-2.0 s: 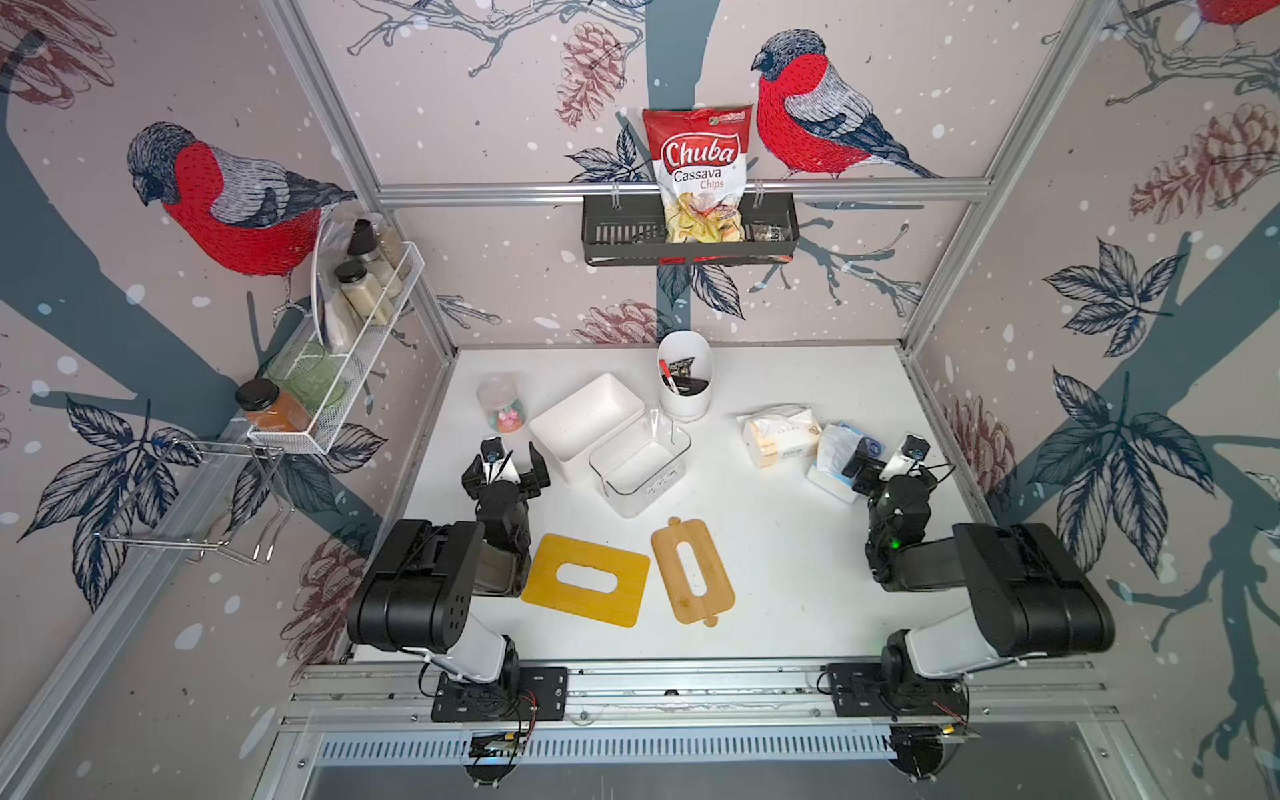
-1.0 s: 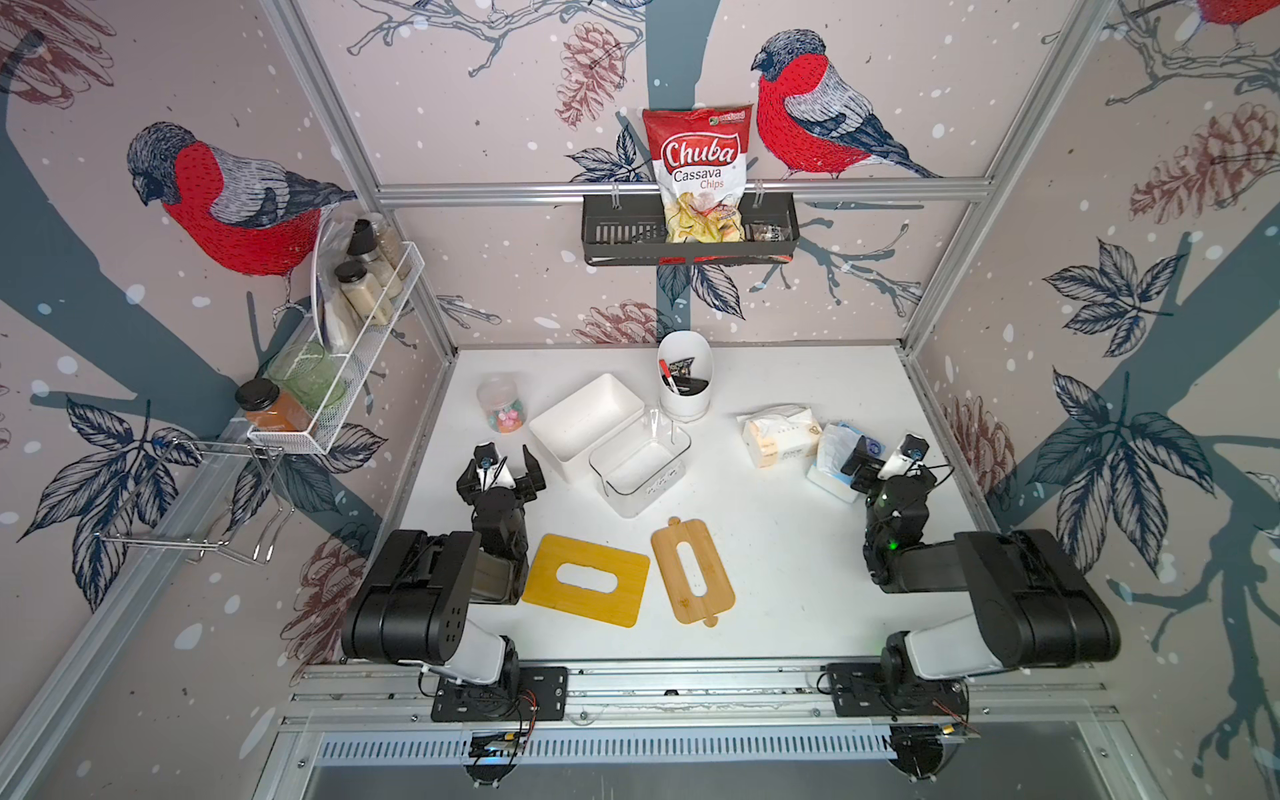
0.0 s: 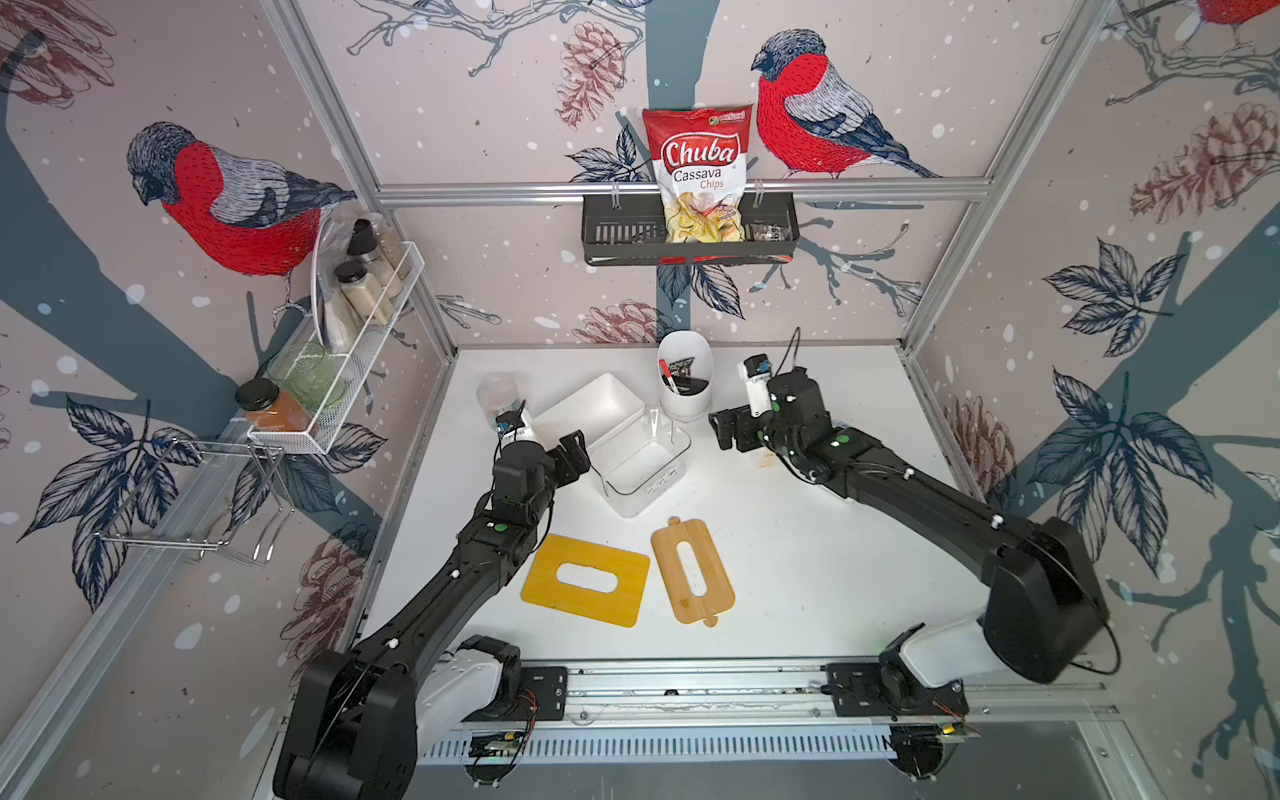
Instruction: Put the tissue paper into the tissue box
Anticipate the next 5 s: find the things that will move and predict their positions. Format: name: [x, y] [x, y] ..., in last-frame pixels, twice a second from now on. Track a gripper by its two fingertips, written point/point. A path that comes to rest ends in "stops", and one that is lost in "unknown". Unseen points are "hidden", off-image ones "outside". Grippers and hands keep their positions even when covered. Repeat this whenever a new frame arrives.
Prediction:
clear plastic tissue box: [640, 462] [640, 462] [650, 461] [681, 458] stops
blue tissue pack: [844, 462] [844, 462] [844, 462] [844, 462] [846, 462] [847, 462] [859, 460] [871, 457] stops
robot's left gripper: [543, 450]/[580, 434] [575, 483]/[612, 468] [592, 476]/[628, 462] [628, 460]/[663, 451] [628, 446]/[665, 440] stops
robot's right gripper: [712, 417]/[754, 405] [676, 427]/[693, 421] [681, 429]/[687, 426] [728, 446]/[736, 445] [734, 440]/[757, 441] [777, 450]/[807, 458] [810, 446]/[839, 459] [811, 421]/[837, 432] [787, 452]/[807, 459] stops

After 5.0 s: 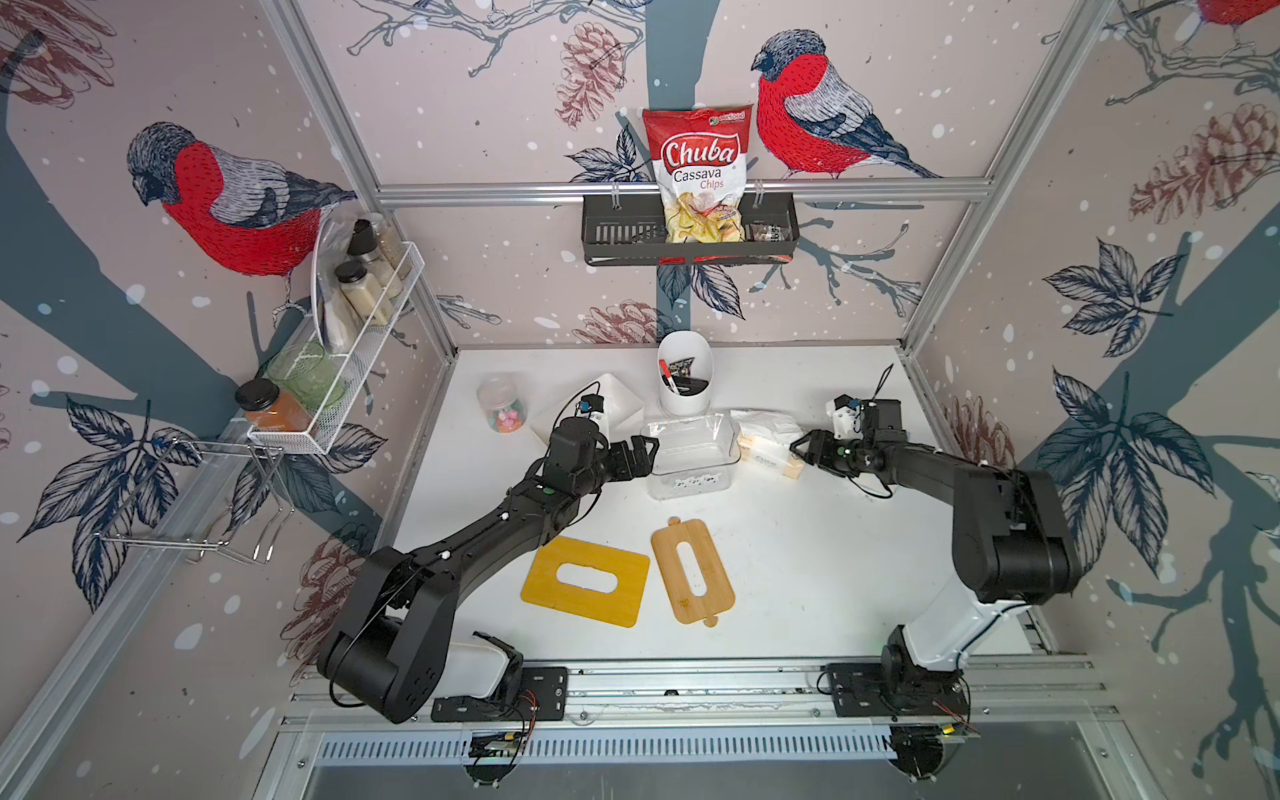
yellow tissue pack: [768, 442] [772, 434] [787, 410] [713, 417] [700, 426] [689, 439] [690, 444] stops
robot's left gripper: [619, 447]/[657, 442] [620, 449]/[658, 445] [619, 449]/[657, 444] [599, 446]/[638, 438] [593, 446]/[633, 437] [593, 447]/[632, 438] [594, 448]/[634, 439] [595, 448]/[634, 440] [603, 454]/[641, 447] [588, 468]/[630, 460] [574, 465]/[616, 455]
robot's right gripper: [791, 448]/[809, 456] [797, 453]/[803, 456] [822, 422]/[824, 423] [745, 419]/[747, 419] [733, 427]/[736, 427] [718, 437]/[721, 437] [721, 442]/[725, 442] [715, 437]/[729, 436] [724, 452]/[748, 446] [689, 540]/[720, 525] [683, 559]/[716, 544]

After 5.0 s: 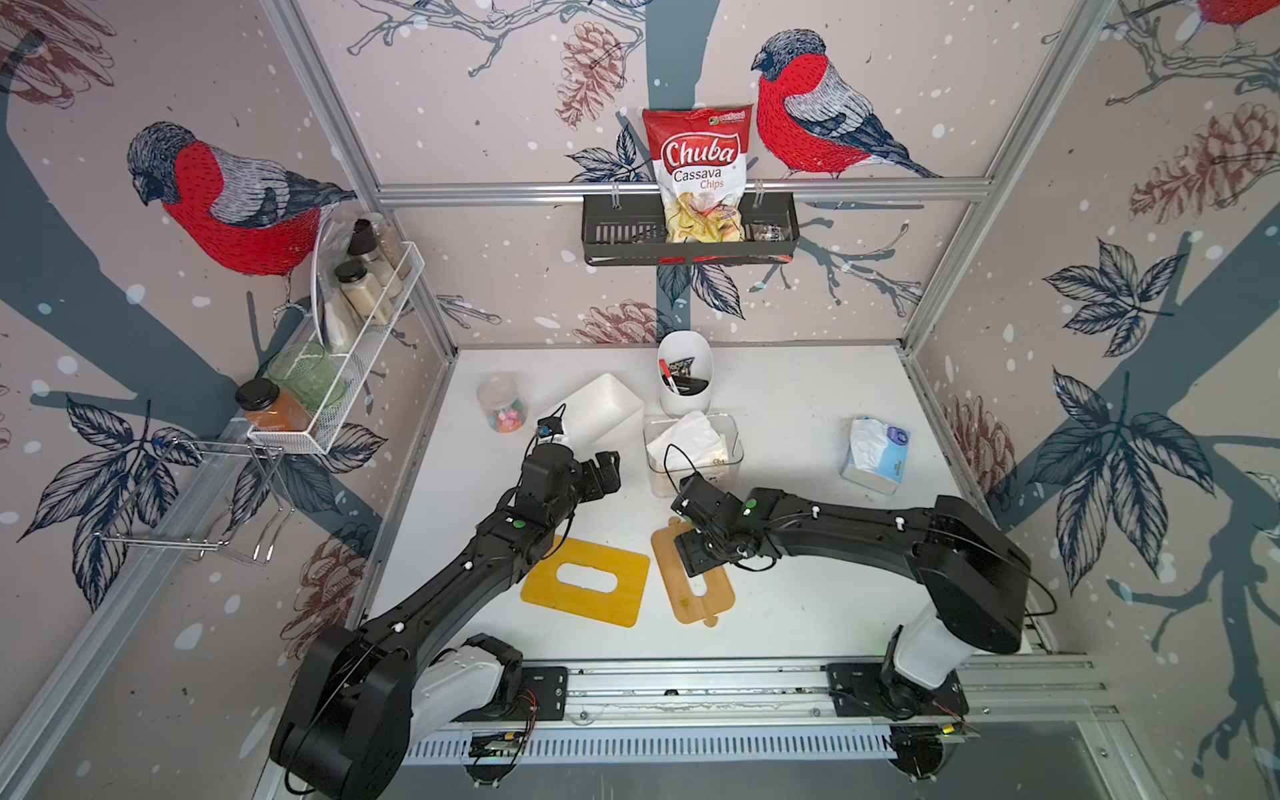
slotted wooden lid: [692, 570] [692, 570] [702, 566] [697, 547] [692, 529] [689, 476] [683, 432] [684, 424] [705, 415] [709, 414] [697, 420]
robot's left gripper: [574, 465]/[616, 455] [577, 466]/[618, 456] [597, 466]/[635, 459] [647, 495]/[666, 495] [676, 504]/[677, 504] [666, 463]/[667, 463] [646, 417]/[647, 416] [646, 417]/[647, 416] [648, 428]/[650, 423] [611, 438]/[628, 428] [616, 448]/[634, 437]
robot's right gripper: [682, 558]/[716, 543] [694, 566]/[720, 554] [712, 553]/[722, 547] [701, 525]/[714, 511] [699, 519]/[711, 502] [732, 468]/[767, 444] [732, 435]/[752, 433] [722, 427]/[724, 427] [738, 417]/[738, 417] [738, 415]/[739, 416] [726, 418]/[727, 419]

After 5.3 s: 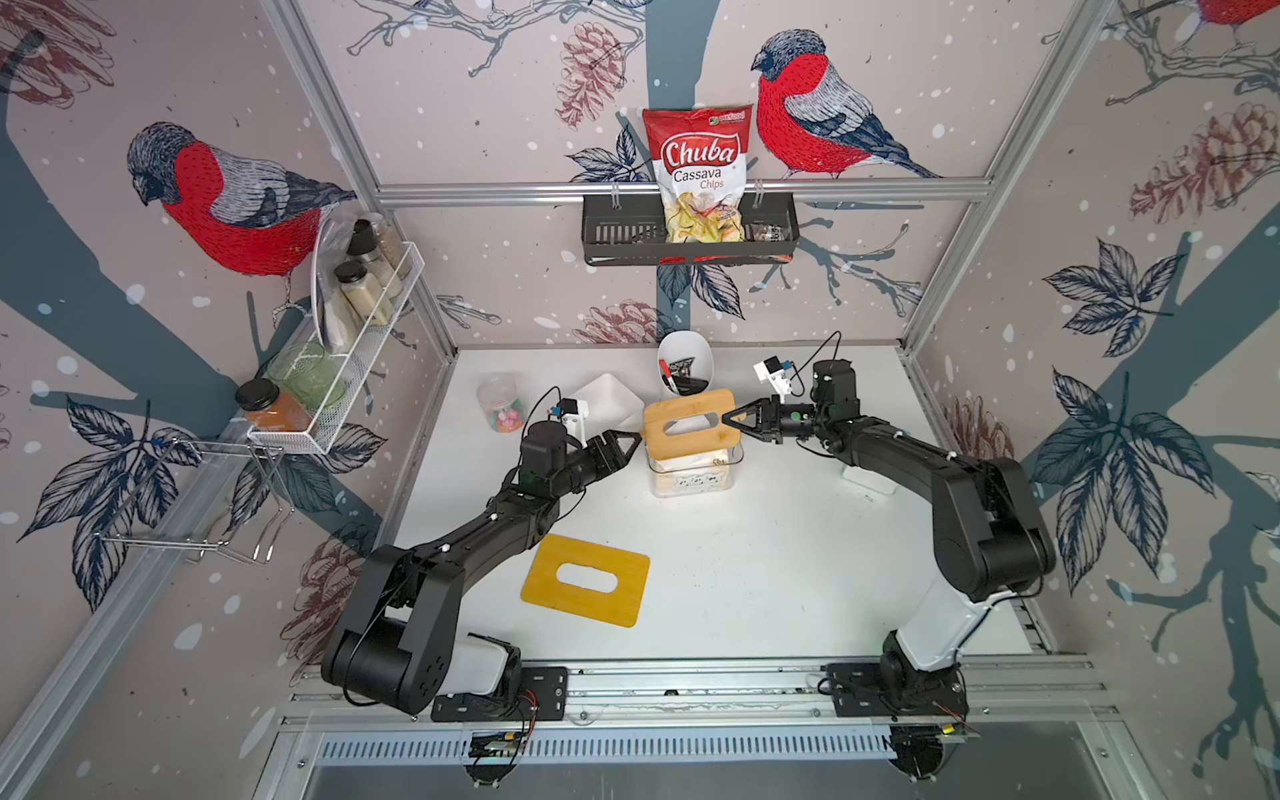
robot's left gripper: [620, 447]/[639, 437] [623, 447]/[644, 437] [626, 450]/[647, 440] [626, 453]/[648, 442] [636, 449]/[657, 439] [648, 453]/[669, 443] stops
robot's right gripper: [723, 419]/[724, 421] [724, 424]/[725, 427] [720, 423]/[721, 426] [725, 430]/[726, 432] [724, 432]/[725, 435] [722, 433]/[724, 438] [724, 430]/[731, 440] stops

